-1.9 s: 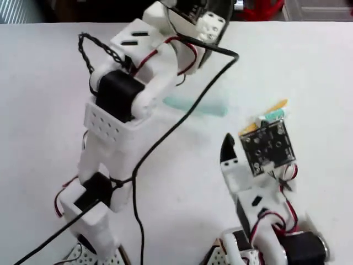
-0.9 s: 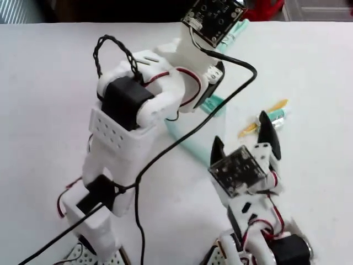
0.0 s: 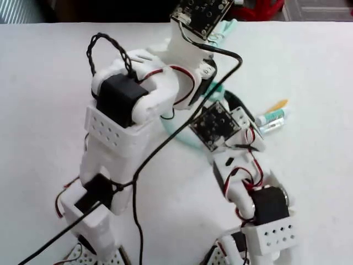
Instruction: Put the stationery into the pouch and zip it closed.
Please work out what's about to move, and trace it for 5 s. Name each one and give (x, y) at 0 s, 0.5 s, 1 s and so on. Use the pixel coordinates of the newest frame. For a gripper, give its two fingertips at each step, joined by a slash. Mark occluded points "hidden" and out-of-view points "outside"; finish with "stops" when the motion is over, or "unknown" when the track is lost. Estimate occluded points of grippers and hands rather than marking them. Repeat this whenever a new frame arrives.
clear pouch with teal trim: (194, 112) (191, 116) (201, 113) (188, 98) (202, 107) (205, 110) (205, 111) (205, 111) (202, 110) (199, 108) (195, 107)
left gripper: (189, 72)/(197, 75) (186, 73)/(194, 76) (169, 61)/(178, 63) (132, 52)/(141, 54) (157, 59)/(165, 61) (163, 63)/(171, 65) (165, 65)/(172, 67) (165, 66)/(173, 68) (164, 67)/(172, 70) (154, 64)/(162, 66) (144, 61)/(152, 63)
right gripper: (203, 107)/(225, 91) (204, 121)/(219, 109) (219, 113)/(238, 105) (235, 120)/(240, 119) (263, 102)/(268, 103) (260, 77)/(277, 67) (249, 67)/(274, 49) (242, 81)/(260, 64) (243, 86)/(261, 71) (229, 93)/(246, 80) (216, 100)/(231, 89)

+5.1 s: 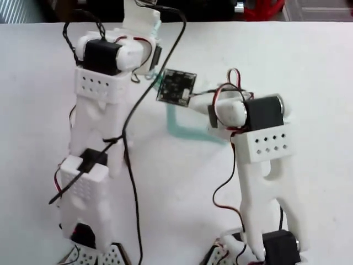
clear pouch with teal trim: (195, 107) (184, 103) (174, 100) (161, 98) (150, 95) (151, 88) (151, 81) (159, 84) (167, 87) (174, 91) (177, 93)
left gripper: (142, 61)/(150, 62) (128, 52)/(135, 53) (113, 44)/(121, 44) (102, 39)/(110, 39) (94, 35)/(103, 35) (94, 32)/(103, 31) (94, 28)/(103, 27) (101, 32)/(110, 32) (108, 36)/(116, 36) (115, 40)/(123, 41) (116, 41)/(124, 42)
right gripper: (213, 102)/(228, 91) (192, 100)/(209, 88) (171, 98)/(189, 86) (159, 105)/(175, 92) (151, 111)/(166, 98) (157, 110)/(174, 97) (163, 108)/(182, 97) (170, 108)/(189, 98) (177, 109)/(197, 99) (183, 109)/(204, 100) (185, 109)/(207, 101)

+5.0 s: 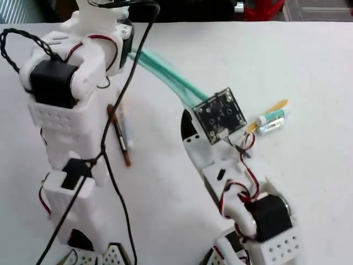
clear pouch with teal trim: (177, 93) (182, 96) (187, 99) (191, 103) (194, 103) (196, 103) (199, 104) stops
red and black marker: (119, 135) (119, 135) (119, 135) (119, 135) (119, 135) (119, 135) (119, 135) (119, 135) (119, 135) (124, 122) (137, 91)
left gripper: (116, 41)/(124, 42) (118, 37)/(130, 38) (121, 33)/(136, 34) (124, 30)/(142, 30) (114, 56)/(133, 55) (104, 82)/(124, 80) (95, 108)/(115, 105) (100, 113)/(117, 110) (103, 115)/(116, 112) (112, 102)/(121, 100) (126, 65)/(135, 65)
right gripper: (185, 109)/(207, 101) (189, 108)/(210, 100) (193, 107)/(212, 100) (197, 105)/(215, 99) (199, 109)/(217, 103) (201, 112)/(218, 107) (203, 115)/(220, 111) stops

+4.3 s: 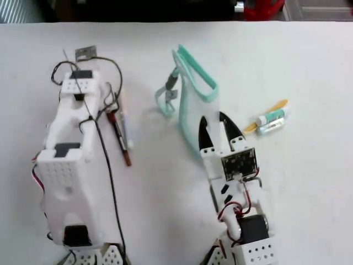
clear pouch with teal trim: (199, 104) (199, 104) (199, 105) (199, 105) (199, 105) (200, 105) (201, 105) (201, 105) (198, 106) (195, 107) (190, 107)
red and black marker: (119, 135) (132, 103) (144, 72) (157, 41) (197, 37) (213, 42) (211, 52) (208, 62) (207, 76) (204, 96) hidden
left gripper: (107, 117)/(116, 114) (120, 80)/(130, 79) (134, 43)/(143, 43) (147, 6)/(157, 8) (193, 1)/(204, 1) (213, 7)/(224, 9) (211, 22)/(222, 23) (206, 37)/(218, 38) (205, 53)/(216, 54) (205, 71)/(219, 73) (197, 56)/(228, 63)
right gripper: (203, 116)/(220, 112) (203, 117)/(220, 112) (204, 118)/(220, 113) (204, 119)/(220, 114) (204, 119)/(220, 114) (205, 119)/(221, 114) (207, 118)/(225, 114) (207, 120)/(228, 113) (200, 124)/(221, 116) (195, 128)/(215, 120) (193, 128)/(211, 122)

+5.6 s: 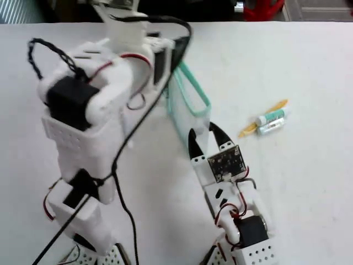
clear pouch with teal trim: (189, 105) (197, 102) stops
pale pink and white pen: (126, 118) (126, 118) (126, 118) (126, 118) hidden hidden hidden (176, 40) (172, 47) (168, 57) (163, 67)
left gripper: (156, 35)/(188, 38) (119, 65)/(141, 66) (118, 84)/(138, 84) (117, 103)/(134, 103) (120, 99)/(133, 100) (122, 96)/(132, 97) (130, 82)/(139, 83) (164, 26)/(177, 28) (167, 29)/(181, 33) (162, 48)/(176, 53) (157, 66)/(172, 72)
right gripper: (192, 128)/(210, 122) (202, 124)/(222, 121) stops

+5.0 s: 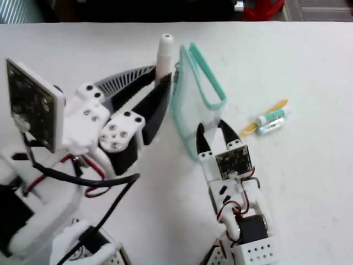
clear pouch with teal trim: (196, 102) (194, 102) (192, 103) (190, 104) (190, 103) (191, 103) (191, 103) (192, 103) (192, 102) (192, 101) (189, 102)
pale pink and white pen: (163, 67) (176, 56) (190, 44) (203, 33) (198, 31) hidden hidden hidden hidden hidden hidden
left gripper: (157, 66)/(172, 72) (170, 52)/(185, 57) (184, 37)/(199, 43) (198, 23)/(213, 28) (193, 23)/(207, 27) (190, 26)/(205, 30) (189, 31)/(207, 36) (182, 34)/(201, 38) (165, 32)/(182, 34) (149, 29)/(164, 30) (141, 71)/(153, 72)
right gripper: (201, 123)/(221, 119) (199, 123)/(218, 119) (196, 124)/(215, 120) (194, 125)/(213, 120) (194, 125)/(213, 120) (194, 125)/(213, 120) (195, 124)/(214, 119) (195, 125)/(215, 120) (195, 127)/(215, 121) (195, 130)/(216, 123) (192, 130)/(211, 123)

